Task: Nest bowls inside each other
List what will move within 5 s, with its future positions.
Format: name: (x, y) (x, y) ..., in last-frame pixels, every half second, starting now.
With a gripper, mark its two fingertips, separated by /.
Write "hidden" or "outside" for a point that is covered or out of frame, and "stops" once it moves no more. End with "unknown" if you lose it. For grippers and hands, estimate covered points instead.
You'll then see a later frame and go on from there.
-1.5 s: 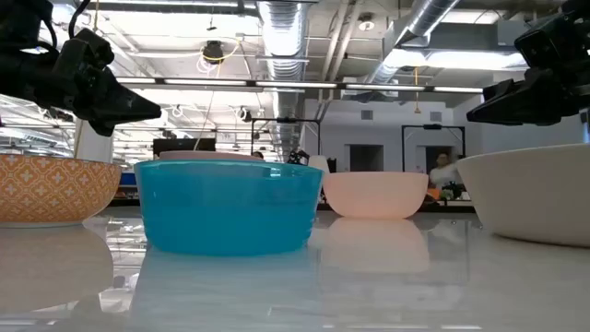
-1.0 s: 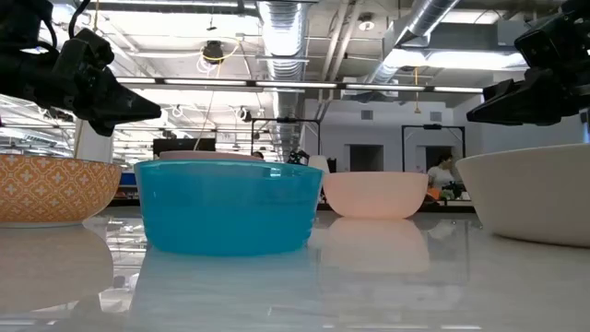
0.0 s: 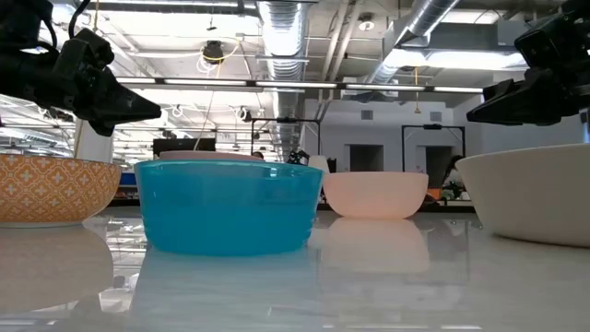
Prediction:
translucent light pink bowl: (375, 195) (375, 195) (375, 195) (375, 195) (375, 195) (375, 194) (372, 194) (370, 193) (356, 188) (297, 164) (238, 140)
robot's left gripper: (159, 114)/(158, 112) (159, 114)/(158, 112) (159, 114)/(158, 112) (159, 108)/(160, 101) (168, 60)/(168, 56) (152, 100)/(155, 99) (148, 116)/(158, 109) (150, 117)/(160, 108) (132, 134)/(144, 127) stops
robot's right gripper: (468, 123)/(461, 123) (468, 123)/(461, 123) (468, 123)/(461, 123) (458, 99)/(452, 100) (419, 27)/(419, 34) (382, 118)/(388, 122) (385, 170)/(401, 173) (393, 205)/(408, 204) (385, 191)/(386, 191) (307, 116)/(308, 117) (245, 128)/(246, 129)

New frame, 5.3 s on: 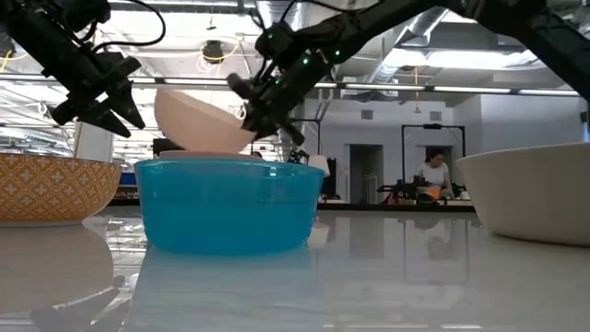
translucent light pink bowl: (203, 125) (207, 145) (211, 165) hidden hidden hidden hidden hidden hidden hidden (209, 170)
robot's left gripper: (131, 134)/(143, 127) (131, 134)/(143, 127) (131, 134)/(143, 127) (131, 134)/(143, 127) (131, 134)/(143, 127) (131, 134)/(143, 127) (131, 134)/(143, 127) (179, 120)/(188, 110) (204, 146)/(214, 140) (205, 163)/(215, 159) (199, 130)/(208, 124)
robot's right gripper: (236, 145)/(237, 145) (236, 148)/(242, 151) (239, 150)/(254, 159) (243, 125)/(258, 141) (233, 137)/(242, 147) (246, 152)/(247, 152) (255, 157)/(256, 158) (263, 117)/(264, 118) (284, 89)/(285, 90) (288, 92)/(289, 93) (401, 62)/(401, 63)

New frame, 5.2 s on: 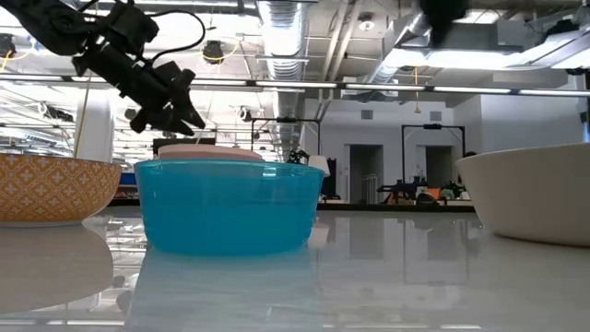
beige bowl: (567, 195) (567, 195) (525, 165) (422, 91) (326, 62) (243, 101) (215, 121) (207, 129) (207, 139) (209, 153) (211, 164)
robot's left gripper: (194, 132)/(203, 126) (196, 116)/(203, 107) (189, 110)/(196, 100) (158, 104)/(165, 93) (147, 108)/(153, 96) stops
robot's right gripper: (438, 53)/(439, 56) (551, 134)/(558, 142) (577, 188)/(579, 194) (506, 153)/(506, 154) (314, 67)/(315, 69) (258, 106)/(259, 107) (248, 139)/(249, 140) (243, 140)/(244, 141) (242, 142)/(244, 143) (239, 140)/(246, 146) (247, 125)/(261, 139)

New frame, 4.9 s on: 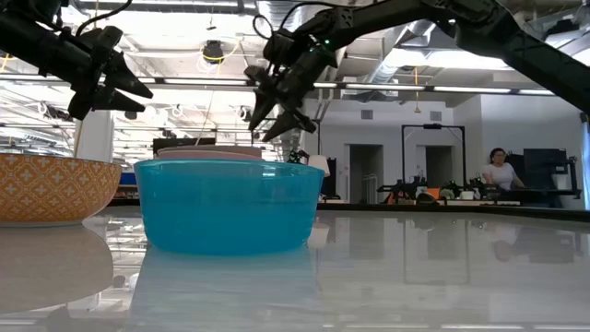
orange patterned bowl: (35, 189) (35, 189) (35, 189) (35, 189) (35, 189) (35, 189) (35, 189) (35, 189) (104, 134) (192, 112) (204, 125)
robot's left gripper: (145, 108)/(152, 97) (143, 112)/(150, 100) (143, 112)/(150, 100) (144, 111)/(151, 99) (148, 113)/(154, 100) (127, 108)/(126, 84) (91, 161)/(83, 144) (80, 204)/(66, 198) (111, 179)/(111, 179) (227, 91)/(227, 91) (207, 137)/(207, 137)
robot's right gripper: (247, 130)/(260, 142) (230, 115)/(240, 133) (234, 137)/(246, 154) (253, 101)/(263, 123) (241, 106)/(252, 121) (215, 105)/(231, 116) (253, 125)/(264, 132) (293, 134)/(295, 138) (319, 125)/(318, 130) (329, 58)/(332, 67) (333, 34)/(335, 44)

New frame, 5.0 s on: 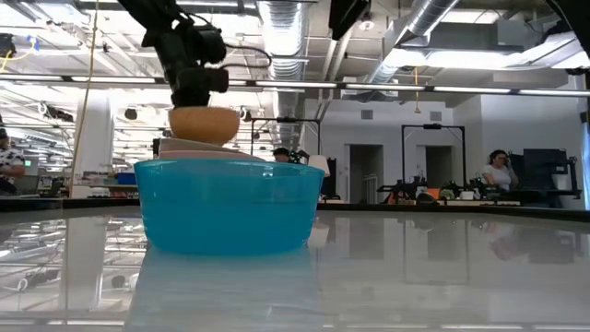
translucent blue bowl: (229, 206) (229, 206) (229, 206) (229, 206) (229, 206) (229, 206) (229, 206) (229, 206) (229, 206) (249, 180) (282, 113)
robot's left gripper: (207, 137)/(207, 137) (199, 137)/(199, 137) (221, 164)/(221, 164) (219, 176)/(219, 175) (216, 164)/(216, 160) (201, 129)/(200, 123) (174, 117)/(173, 108) (154, 113)/(149, 103) (168, 100)/(163, 90) (168, 101)/(163, 91) (165, 98)/(161, 86)
robot's right gripper: (333, 34)/(335, 44) (330, 35)/(335, 45) (330, 35)/(335, 45) (329, 34)/(335, 44) (328, 36)/(333, 46) (316, 57)/(317, 71) (281, 79)/(282, 98) (256, 147)/(266, 167) (243, 175)/(262, 189) (256, 204)/(259, 208) (300, 138)/(300, 139)

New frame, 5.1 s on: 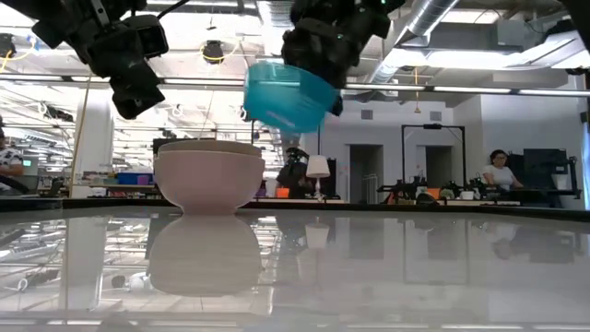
translucent blue bowl: (289, 97) (226, 58) (216, 114) (217, 137) hidden hidden hidden hidden hidden hidden hidden
robot's left gripper: (163, 97)/(159, 84) (181, 87)/(177, 75) (152, 107)/(151, 101) (156, 100)/(155, 97) (152, 102)/(151, 99) (173, 77)/(172, 74) (176, 60)/(175, 58) (166, 80)/(165, 77) (160, 114)/(160, 114) (160, 121)/(160, 121) (160, 121)/(160, 121)
robot's right gripper: (291, 121)/(291, 122) (239, 82)/(239, 83) (230, 123)/(231, 123) (235, 150)/(237, 151) (236, 143)/(246, 151) (298, 66)/(300, 81) (361, 29)/(358, 48) (401, 95)/(400, 96) (432, 110)/(432, 110) (439, 130)/(437, 132) (439, 131)/(437, 133)

